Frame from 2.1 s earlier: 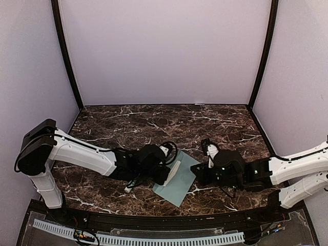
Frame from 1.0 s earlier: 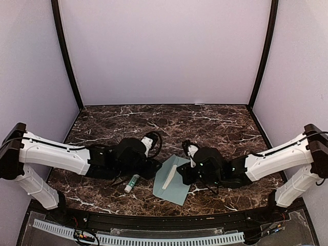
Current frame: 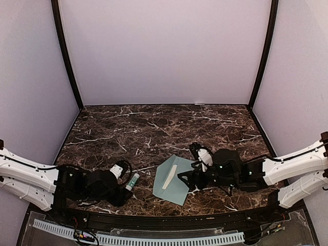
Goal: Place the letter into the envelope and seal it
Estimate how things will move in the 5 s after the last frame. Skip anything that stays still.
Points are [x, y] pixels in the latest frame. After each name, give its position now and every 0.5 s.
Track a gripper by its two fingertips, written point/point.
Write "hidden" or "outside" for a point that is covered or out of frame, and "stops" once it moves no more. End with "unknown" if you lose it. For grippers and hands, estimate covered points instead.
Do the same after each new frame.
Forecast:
green and white glue stick: [132, 182] [132, 182] [132, 182] [138, 178] [146, 175] [152, 180] [155, 184] [156, 183] [158, 180] [170, 168] [181, 157]
small translucent glue cap: [128, 188] [128, 189] hidden hidden [138, 181] [142, 185] [145, 187] [146, 186] [148, 182] [145, 184] hidden
robot's left gripper: [121, 187]/[132, 194] [120, 189]/[130, 195] [126, 187]/[131, 190] [133, 183]/[138, 186] [138, 181]/[142, 184] [144, 185]/[148, 188] [147, 188]/[151, 190] [147, 187]/[151, 190] [149, 184]/[153, 187] [147, 185]/[151, 188] [139, 176]/[143, 178]
robot's right gripper: [179, 175]/[192, 165] [180, 178]/[195, 166] [183, 179]/[196, 167] [185, 182]/[195, 167] [178, 192]/[183, 168] [160, 192]/[160, 173] [153, 186]/[152, 178] [153, 184]/[153, 179] [156, 180]/[156, 176] [167, 168]/[167, 164] [176, 157]/[177, 152]

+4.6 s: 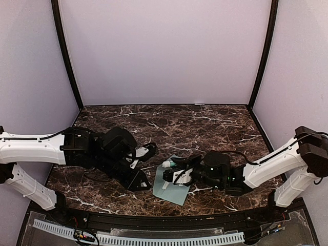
green and white glue stick: [173, 164] [183, 155] [190, 153] [196, 151] [199, 150] [199, 151] [194, 155] [188, 157] [187, 155] stops
small translucent glue cap: [143, 184] hidden hidden hidden hidden hidden hidden hidden hidden hidden [133, 172]
robot's left gripper: [146, 185]/[149, 188] [134, 174]/[139, 175] [133, 176]/[138, 178] [132, 177]/[140, 180] [132, 171]/[145, 175] [142, 162]/[153, 166] [172, 166]/[174, 176] [184, 168]/[183, 178] [188, 169]/[187, 176] [188, 169]/[188, 175] [189, 168]/[189, 174]
robot's right gripper: [171, 164]/[172, 159] [178, 155]/[181, 150] [187, 155]/[190, 151] [191, 152]/[194, 148] [194, 151]/[196, 147] [193, 153]/[195, 149] [192, 155]/[191, 151] [183, 158]/[182, 154] [181, 157]/[181, 153] stops

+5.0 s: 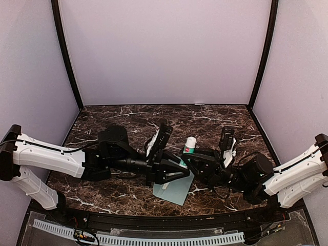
green and white glue stick: [188, 153] [187, 151] [183, 143] [187, 147] [195, 157] [199, 164] [196, 159] [192, 144] [199, 154] [200, 169] [196, 171]
robot's left gripper: [189, 168]/[189, 173] [188, 166]/[189, 170] [180, 154]/[184, 158] [185, 157]/[188, 161] [195, 174]/[195, 180] [199, 180]/[198, 186] [198, 174]/[198, 180] [187, 155]/[191, 159] [185, 168]/[190, 183] [195, 179]/[195, 190] [198, 181]/[197, 186]
robot's right gripper: [182, 155]/[182, 151] [181, 153]/[182, 150] [176, 142]/[181, 142] [183, 147]/[196, 138] [202, 171]/[201, 151] [193, 177]/[191, 163] [189, 161]/[189, 156] [181, 141]/[184, 139] [194, 149]/[195, 145] [189, 177]/[188, 171] [189, 179]/[186, 164]

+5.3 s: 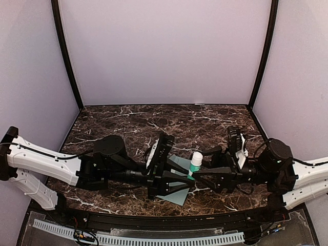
green and white glue stick: [194, 168] [193, 160] [192, 161] [191, 164] [190, 167] [188, 170] [187, 171] [184, 160] [181, 145] [181, 137] [181, 135]
robot's left gripper: [194, 177]/[194, 183] [194, 171]/[194, 176] [194, 171]/[194, 176] [191, 166]/[193, 183] [178, 153]/[184, 174] [186, 160]/[194, 173] [189, 163]/[192, 168] [184, 153]/[188, 157] [177, 132]/[180, 133] [177, 129]/[179, 129] [177, 129]/[178, 128]
robot's right gripper: [193, 174]/[191, 158] [192, 169]/[191, 159] [189, 168]/[188, 162] [186, 168]/[186, 164] [190, 173]/[190, 168] [185, 176]/[185, 171] [184, 177]/[185, 172] [187, 176]/[192, 150] [180, 160]/[189, 139] [179, 148]/[186, 134] [176, 143]/[182, 131]

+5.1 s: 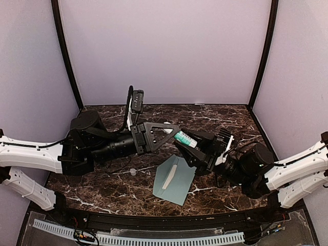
green and white glue stick: [181, 135] [181, 135] [180, 134] [187, 133] [202, 135] [222, 142] [225, 145] [223, 145] [220, 144] hidden hidden
robot's left gripper: [177, 129]/[178, 128] [177, 130]/[179, 129] [177, 130]/[178, 129] [171, 132]/[173, 131] [142, 140]/[153, 143] [148, 166]/[162, 174] [155, 172]/[166, 179] [160, 176]/[166, 179] [166, 178]/[166, 178] [162, 180]/[162, 180] [165, 180]/[165, 180]
robot's right gripper: [175, 142]/[181, 131] [174, 139]/[179, 129] [172, 137]/[176, 131] [172, 136]/[176, 130] [194, 135]/[198, 131] [217, 141]/[221, 138] [218, 143]/[222, 141] [217, 144]/[221, 141] [214, 142]/[217, 140] [192, 145]/[196, 144] [174, 174]/[178, 174]

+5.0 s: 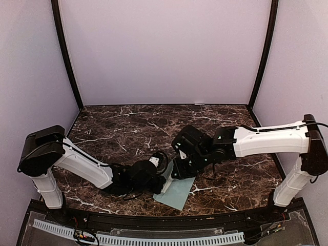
robot's right gripper: [173, 176]/[178, 175] [175, 184]/[179, 183] [175, 183]/[179, 182] [176, 178]/[181, 177] [177, 174]/[181, 173] [173, 184]/[177, 182] [173, 188]/[177, 187] [177, 180]/[181, 179] [178, 174]/[182, 172] [180, 179]/[184, 178] [177, 187]/[181, 186]

